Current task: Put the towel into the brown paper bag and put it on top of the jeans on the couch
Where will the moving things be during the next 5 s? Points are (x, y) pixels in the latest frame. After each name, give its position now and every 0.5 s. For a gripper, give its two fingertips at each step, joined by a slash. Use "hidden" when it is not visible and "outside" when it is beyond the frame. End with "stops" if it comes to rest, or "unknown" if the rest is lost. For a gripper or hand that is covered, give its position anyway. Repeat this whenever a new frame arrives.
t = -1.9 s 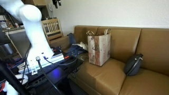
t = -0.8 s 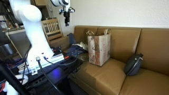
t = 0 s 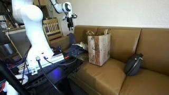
white towel: (82, 46) (82, 46) (82, 46) (82, 46) (82, 46) (82, 46) (83, 46) (83, 45) (83, 43) (84, 40) (86, 34)
gripper: (72, 30)/(70, 31) (77, 35)/(75, 35) (78, 36)/(76, 36) (80, 37)/(77, 37) (83, 42)/(80, 41) (85, 44)/(82, 43) (85, 46)/(83, 45) (85, 46)/(84, 46) (85, 42)/(84, 42) (85, 34)/(85, 34) (88, 24)/(88, 24)

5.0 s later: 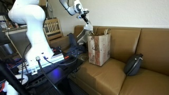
white towel: (86, 34) (88, 31) (95, 23) (102, 14) (94, 14) (94, 17) (99, 23) (99, 28) (98, 33) (97, 38) hidden
gripper: (88, 24)/(88, 24) (88, 22)/(88, 22) (95, 12)/(95, 11) outside outside outside (98, 6)/(98, 6) (100, 21)/(100, 21) (97, 31)/(97, 31) (95, 39)/(95, 39) (93, 40)/(95, 40)

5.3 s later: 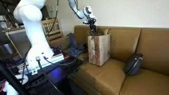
brown paper bag: (99, 49) (99, 49) (99, 49) (99, 49) (99, 49) (99, 49) (99, 49) (100, 48) (100, 47) (100, 44) (99, 33)
gripper: (93, 32)/(96, 32) (92, 23)/(95, 21) (91, 25)/(95, 22) (90, 28)/(95, 26) (88, 33)/(94, 31) (88, 34)/(94, 34) (89, 35)/(95, 36) (91, 39)/(95, 39) (92, 41)/(93, 41) (93, 35)/(93, 35) (92, 22)/(92, 22)

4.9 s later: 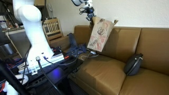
brown paper bag: (100, 34) (90, 25) (85, 24) (80, 29) (78, 27) (76, 27) (77, 28) (76, 33) (75, 36) stops
gripper: (92, 24)/(92, 24) (85, 15)/(85, 15) (82, 16)/(82, 16) (77, 22)/(77, 22) (75, 20)/(75, 20) (73, 18)/(73, 18) (73, 21)/(73, 20) (73, 27)/(73, 27) (71, 30)/(71, 30) (70, 31)/(70, 31) (66, 26)/(68, 26)

